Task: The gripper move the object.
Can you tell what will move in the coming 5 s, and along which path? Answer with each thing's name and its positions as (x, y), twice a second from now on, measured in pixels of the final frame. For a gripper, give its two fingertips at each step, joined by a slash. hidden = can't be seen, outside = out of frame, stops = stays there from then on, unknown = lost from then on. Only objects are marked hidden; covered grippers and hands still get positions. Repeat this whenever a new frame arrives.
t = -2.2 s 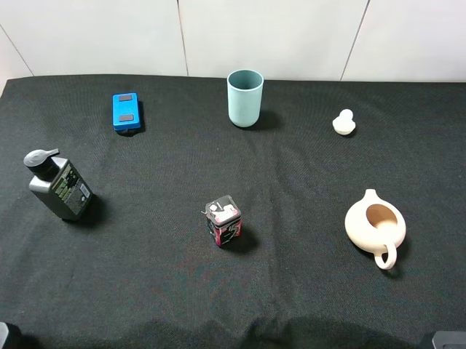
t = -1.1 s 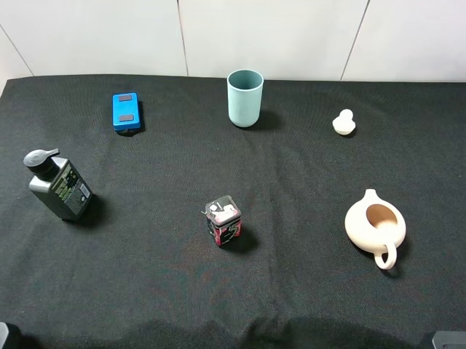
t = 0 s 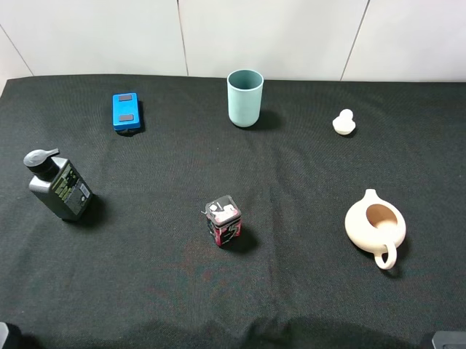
black robot gripper: outside outside (429, 39)/(465, 33) (388, 58)/(445, 52) (363, 77)/(420, 71) (345, 96)/(396, 90) (327, 114)/(372, 108) (321, 123)/(364, 117) (320, 132)/(361, 126) (328, 133)/(353, 129) (333, 131)/(349, 129)

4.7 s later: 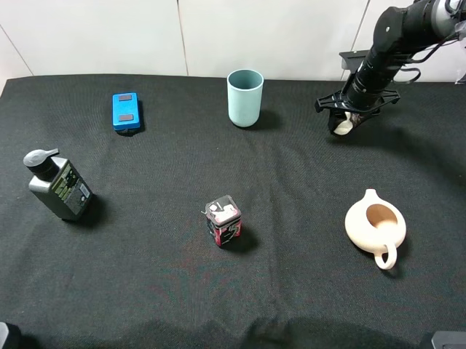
small white duck figurine: (344, 124) (346, 121) (350, 113) (360, 101) (369, 101) (370, 99) (353, 96) (299, 108) (252, 120) (213, 134) (197, 150)
black robot gripper: (332, 133)/(348, 131) (334, 130)/(350, 128) (338, 121)/(355, 119) (347, 109)/(365, 107) (355, 110)/(375, 108) (355, 108)/(376, 106) (338, 105)/(360, 103) (284, 119)/(306, 113) (236, 133)/(258, 125) (198, 147)/(220, 137) (183, 162)/(204, 152)

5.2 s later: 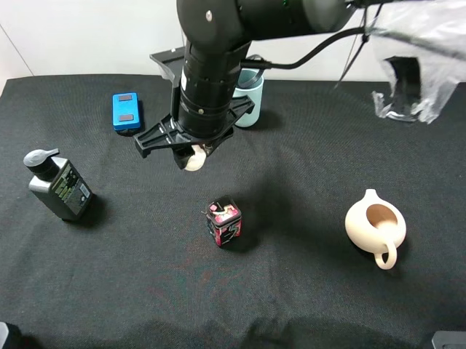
small white duck figurine: (194, 156) (198, 174) (201, 188) (203, 198) stops
black robot gripper: (181, 169)/(201, 158) (186, 185)/(204, 174) (189, 199)/(207, 188) (194, 213)/(214, 199) (182, 215)/(223, 190) (176, 210)/(225, 181) (180, 192)/(233, 161) (188, 172)/(245, 136) (192, 127)/(255, 88) (229, 70)/(310, 33) (330, 120)/(414, 95)

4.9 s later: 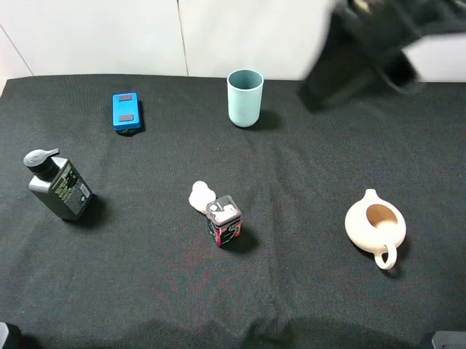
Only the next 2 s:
black robot gripper: (309, 108)/(404, 81) (435, 178)/(465, 160) outside outside outside

